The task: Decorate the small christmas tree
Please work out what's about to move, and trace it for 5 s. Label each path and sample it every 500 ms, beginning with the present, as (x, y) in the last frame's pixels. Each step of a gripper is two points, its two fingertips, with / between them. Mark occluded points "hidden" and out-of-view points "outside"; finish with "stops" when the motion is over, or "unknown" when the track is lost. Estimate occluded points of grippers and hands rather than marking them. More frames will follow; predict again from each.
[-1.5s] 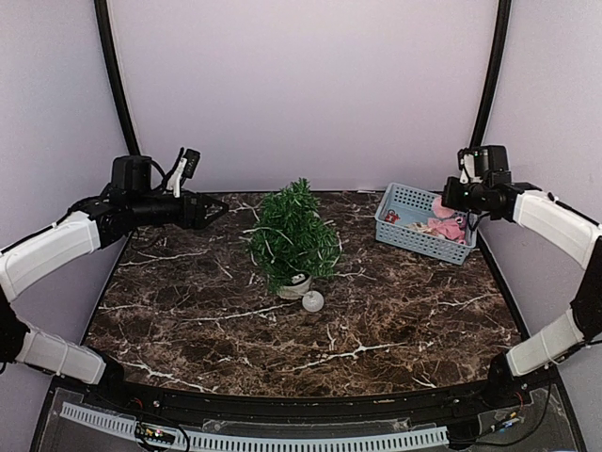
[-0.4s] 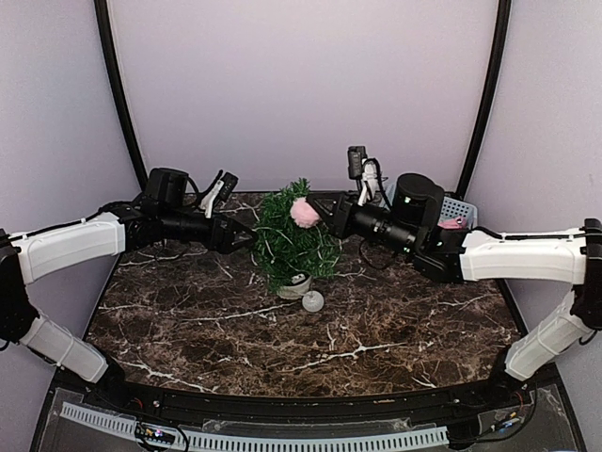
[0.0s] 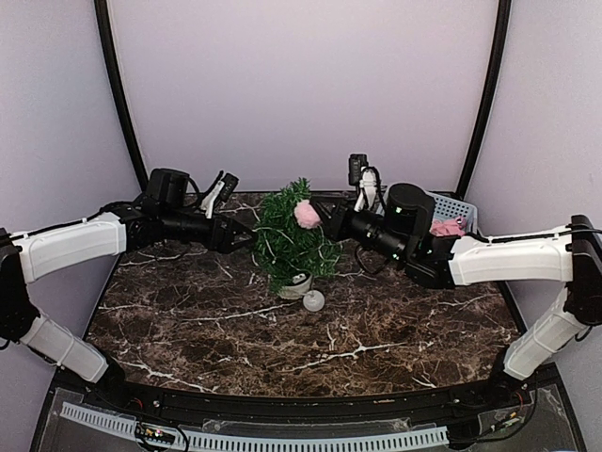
pink fabric bow: (447, 228) (447, 228) (447, 228) (447, 228) hidden (447, 228) (447, 228) (450, 228) (452, 206) (415, 182) (364, 200)
robot's left gripper: (243, 230)/(257, 238) (247, 236)/(259, 242) (251, 238)/(262, 245) (237, 221)/(254, 231) (198, 201)/(223, 208) (182, 196)/(208, 201) (183, 199)/(210, 204) (184, 201)/(211, 206) (184, 201)/(211, 206) (187, 188)/(210, 196) (250, 182)/(265, 202)
robot's right gripper: (312, 199)/(312, 199) (310, 207)/(310, 207) (304, 209)/(304, 209) (307, 201)/(319, 200) (365, 170)/(387, 173) (425, 206)/(447, 209) (452, 215)/(470, 220) (450, 223)/(458, 224) (467, 186)/(467, 186) (443, 159)/(444, 159) (366, 179)/(366, 179)

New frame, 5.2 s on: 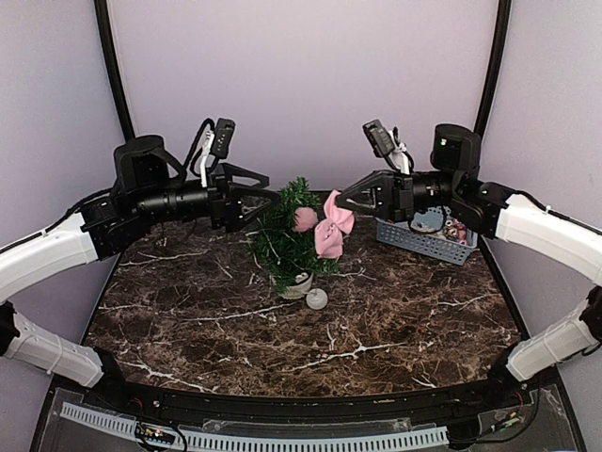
pink fabric bow: (333, 226) (305, 227) (304, 228) (304, 230) (291, 205) (280, 184) (270, 171) (262, 168) (276, 161) (315, 129) (287, 167)
robot's left gripper: (268, 182)/(279, 199) (297, 204)/(307, 211) (298, 212)/(306, 216) (301, 217)/(304, 218) (295, 204)/(295, 204) (270, 172)/(270, 172) (261, 165)/(262, 164) (255, 165)/(256, 164) (255, 167)/(257, 165) (205, 160)/(229, 143) (231, 177)/(247, 182)
robot's right gripper: (337, 202)/(337, 202) (307, 202)/(307, 202) (305, 204)/(305, 204) (306, 206)/(306, 206) (309, 207)/(322, 188) (289, 205)/(319, 177) (255, 220)/(278, 196) (254, 196)/(274, 177) (260, 186)/(261, 185) (339, 113)/(339, 113) (299, 169)/(300, 169)

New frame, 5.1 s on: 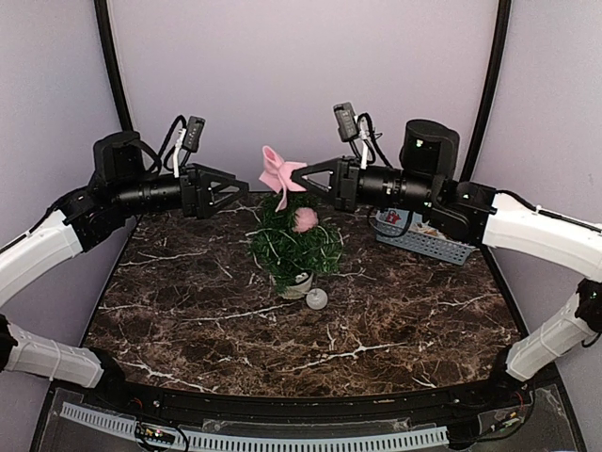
pink fabric bow: (281, 175) (271, 186) (269, 186) (274, 186) (283, 198) (283, 202) (284, 204) stops
robot's left gripper: (234, 179)/(246, 187) (257, 185)/(259, 192) (260, 183)/(260, 186) (264, 182)/(264, 183) (271, 193)/(271, 193) (271, 198)/(272, 199) (270, 204)/(271, 204) (271, 207)/(272, 207) (266, 209)/(275, 210) (251, 191)/(266, 195) (215, 246)/(234, 238)
robot's right gripper: (294, 175)/(294, 175) (281, 187)/(281, 187) (281, 187)/(281, 187) (288, 190)/(288, 190) (297, 199)/(297, 199) (298, 203)/(298, 203) (297, 207)/(297, 207) (297, 210)/(297, 210) (296, 208)/(300, 208) (306, 185)/(327, 184) (361, 203)/(379, 209)

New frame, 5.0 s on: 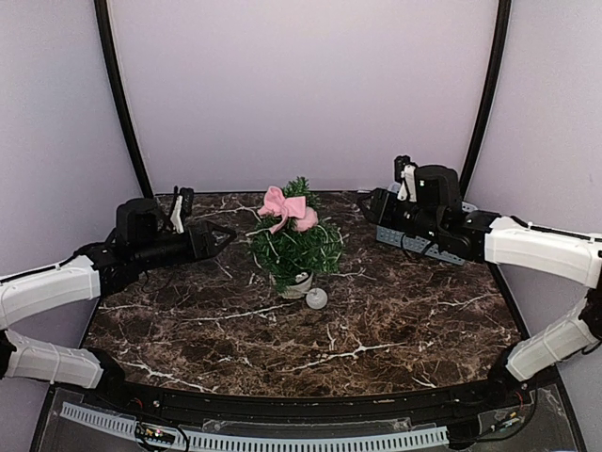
pink pom-pom: hidden hidden hidden hidden hidden hidden (461, 225) (463, 217) (422, 220) (360, 244) (346, 222)
robot's left gripper: (216, 240)/(235, 233) (203, 246)/(223, 235) (191, 220)/(210, 211) (185, 218)/(204, 209) (184, 218)/(202, 210) (184, 219)/(202, 211) (184, 219)/(202, 211) (184, 219)/(201, 212) (208, 226)/(221, 224) (225, 243)/(235, 242) (235, 249)/(242, 248)
robot's right gripper: (359, 200)/(377, 206) (415, 208)/(435, 216) (448, 220)/(462, 223) (454, 239)/(463, 241) (453, 233)/(460, 234) (442, 247)/(454, 248) (457, 232)/(457, 232) (465, 209)/(465, 209) (435, 185)/(435, 185) (357, 230)/(357, 230) (353, 196)/(353, 196)

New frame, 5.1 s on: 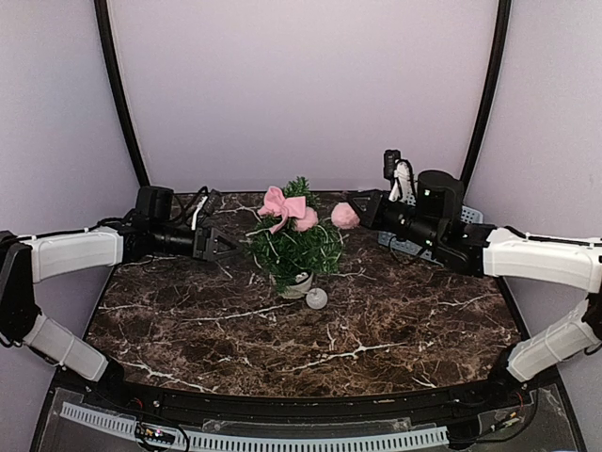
pink pom-pom: (345, 216) (310, 254) (289, 269) (283, 267) (274, 273) (265, 271) (263, 264) (265, 262) (268, 263) (271, 264) (274, 265)
robot's left gripper: (237, 250)/(243, 249) (241, 279)/(254, 274) (254, 273)/(267, 264) (259, 268)/(271, 258) (263, 270)/(268, 265) (264, 270)/(265, 270) stops
robot's right gripper: (348, 197)/(348, 197) (314, 233)/(314, 233) (290, 254)/(290, 254) (283, 248)/(283, 248) (275, 259)/(276, 259) (261, 255)/(261, 255) (265, 242)/(265, 242) (269, 239)/(269, 239) (276, 245)/(276, 244) (266, 246)/(293, 231) (268, 264)/(282, 255)

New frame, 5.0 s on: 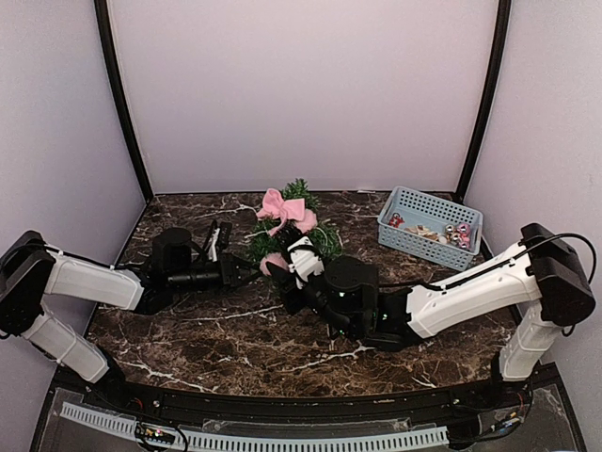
pink pom-pom: (305, 220) (303, 222) (304, 221) (304, 222) (304, 222) (304, 222) (304, 222) (304, 222) (297, 229) (290, 236) (288, 242)
pink fabric bow: (280, 208) (280, 209) (279, 209) (279, 210) (279, 210) (279, 210) (279, 210) (279, 210) (275, 211) (271, 213) (271, 218)
pink pom-pom: (274, 265) (270, 266) (270, 266) (274, 265) (277, 265) (277, 265) (277, 265) (277, 265) (269, 264) (260, 263) (260, 267)
small potted christmas tree: (294, 241) (294, 242) (293, 242) (293, 242) (293, 242) (293, 242) (293, 242) (293, 242) (292, 247) (290, 252) (292, 255)
robot's left gripper: (262, 272)/(263, 271) (262, 271)/(262, 271) (261, 274)/(262, 273) (248, 266)/(255, 261) (224, 272)/(238, 262) (231, 292)/(247, 281) (248, 289)/(262, 282) (258, 288)/(270, 282) (264, 284)/(275, 279) (270, 278)/(280, 273) (277, 278)/(287, 273)
robot's right gripper: (268, 264)/(282, 255) (267, 266)/(274, 261) (267, 259)/(275, 255) (270, 249)/(290, 238) (336, 205)/(358, 204) (341, 234)/(360, 238) (326, 254)/(337, 257) (310, 266)/(319, 268) (312, 280)/(320, 281) (308, 296)/(315, 298) (309, 302)/(317, 304)

